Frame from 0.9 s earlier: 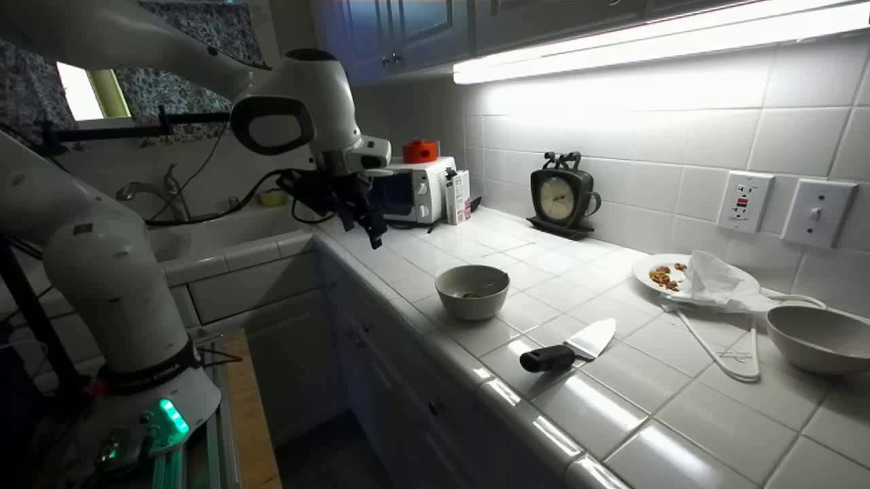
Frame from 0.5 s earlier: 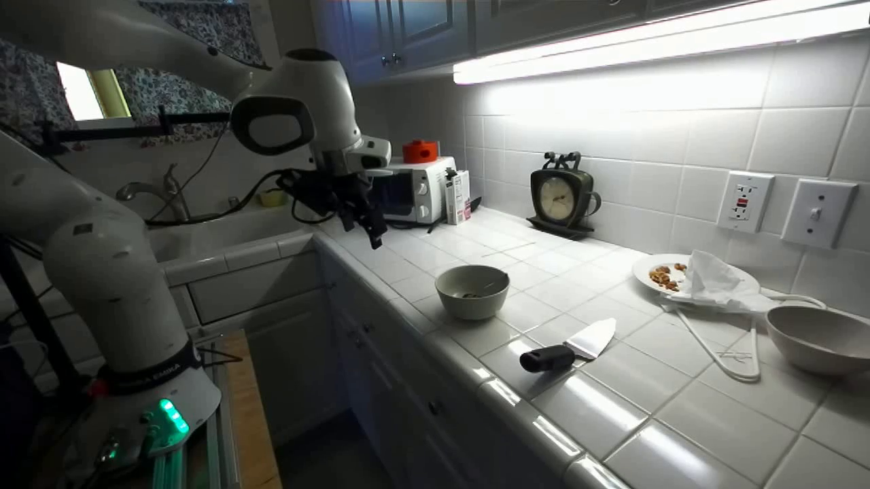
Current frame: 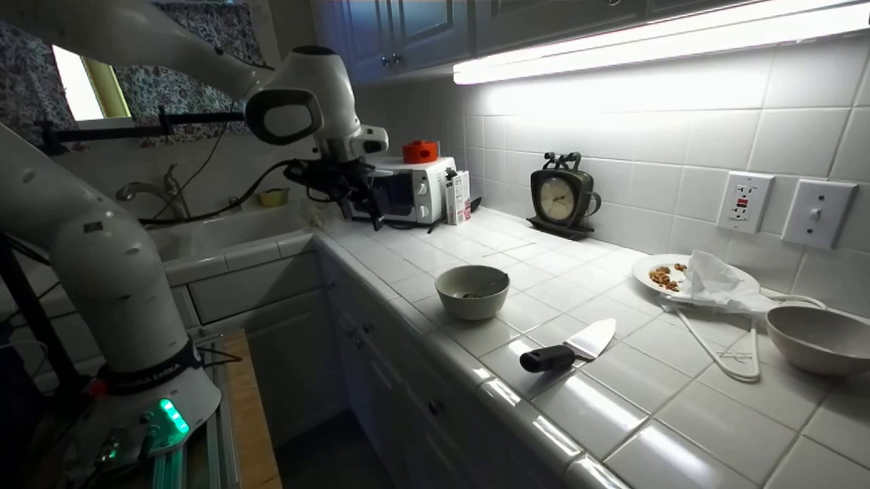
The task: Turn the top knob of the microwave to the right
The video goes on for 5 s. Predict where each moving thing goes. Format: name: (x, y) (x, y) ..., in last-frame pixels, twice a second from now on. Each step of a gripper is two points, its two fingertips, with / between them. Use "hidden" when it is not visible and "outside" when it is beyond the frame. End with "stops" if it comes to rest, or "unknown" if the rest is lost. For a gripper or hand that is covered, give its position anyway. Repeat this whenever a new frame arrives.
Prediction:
gripper: (379, 229)/(351, 218) (395, 201)/(366, 194) (415, 188)/(387, 182) (428, 191)/(402, 183) (428, 191)/(403, 182) (428, 193)/(403, 185) (426, 195)/(404, 188) (427, 190)/(410, 184) (426, 191)/(419, 188) stops

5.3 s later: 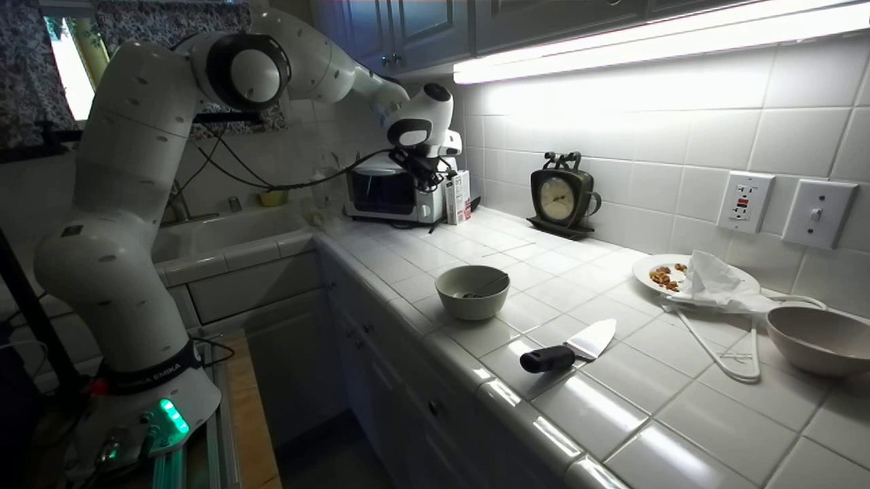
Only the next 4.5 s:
gripper: (424, 190)/(421, 188) (427, 190)/(425, 188) (429, 191)/(427, 188) (429, 191)/(428, 188) (431, 193)/(429, 189) (441, 223)/(433, 206) (446, 225)/(429, 207) (445, 207)/(422, 197) (440, 192)/(415, 189) (429, 183)/(405, 181)

